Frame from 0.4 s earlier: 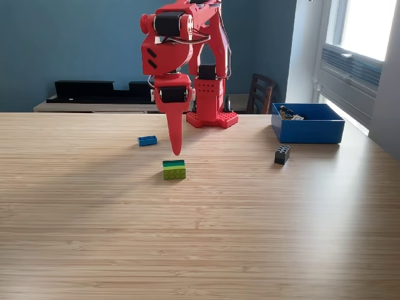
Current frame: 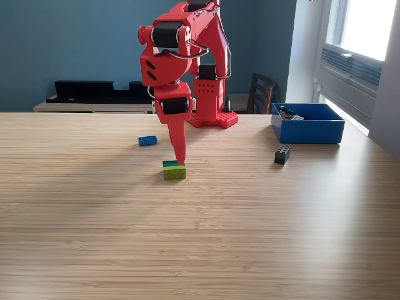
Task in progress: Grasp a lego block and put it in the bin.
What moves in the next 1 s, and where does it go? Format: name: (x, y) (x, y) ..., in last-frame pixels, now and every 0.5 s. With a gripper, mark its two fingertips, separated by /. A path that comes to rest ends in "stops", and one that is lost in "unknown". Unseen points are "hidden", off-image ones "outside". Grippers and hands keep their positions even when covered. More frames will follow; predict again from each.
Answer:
gripper: (177, 149)/(179, 171) (175, 163)/(177, 185) (174, 169)/(173, 177)

